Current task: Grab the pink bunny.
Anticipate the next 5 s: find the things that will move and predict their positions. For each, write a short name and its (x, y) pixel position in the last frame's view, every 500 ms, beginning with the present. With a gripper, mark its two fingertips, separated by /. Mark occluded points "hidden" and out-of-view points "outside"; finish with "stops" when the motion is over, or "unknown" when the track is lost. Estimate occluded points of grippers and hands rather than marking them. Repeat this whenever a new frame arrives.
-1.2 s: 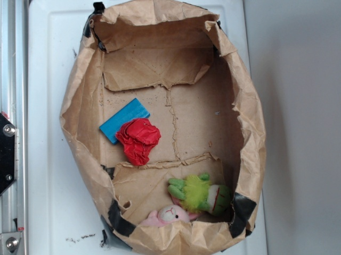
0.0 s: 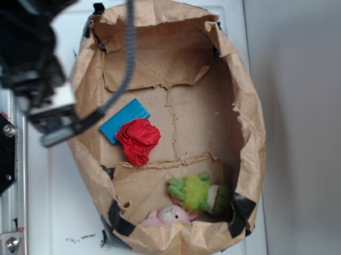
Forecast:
blue block: (125, 121) (125, 121) (125, 121) hidden hidden (124, 103) hidden hidden hidden hidden hidden
black robot gripper: (40, 109)/(64, 98) (122, 160)/(151, 147) (161, 162)/(194, 154) (161, 177)/(194, 167) (146, 185)/(178, 176) (117, 188)/(145, 174) (127, 194)/(155, 177) (147, 201)/(176, 183) (161, 205)/(191, 187) (165, 205)/(196, 189) (169, 205)/(201, 191)

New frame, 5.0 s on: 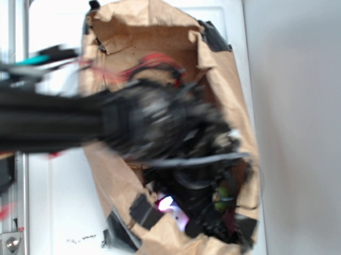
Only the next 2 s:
pink plush bunny: (167, 218) (168, 218) (168, 217) (143, 194) (115, 174)
green plush frog: (205, 195) (209, 194) (213, 193) (203, 189) (188, 191)
black robot gripper: (169, 205)/(201, 191) (172, 203)/(200, 191) (175, 202)/(198, 191) (156, 180)/(173, 173) (124, 162)/(148, 154)

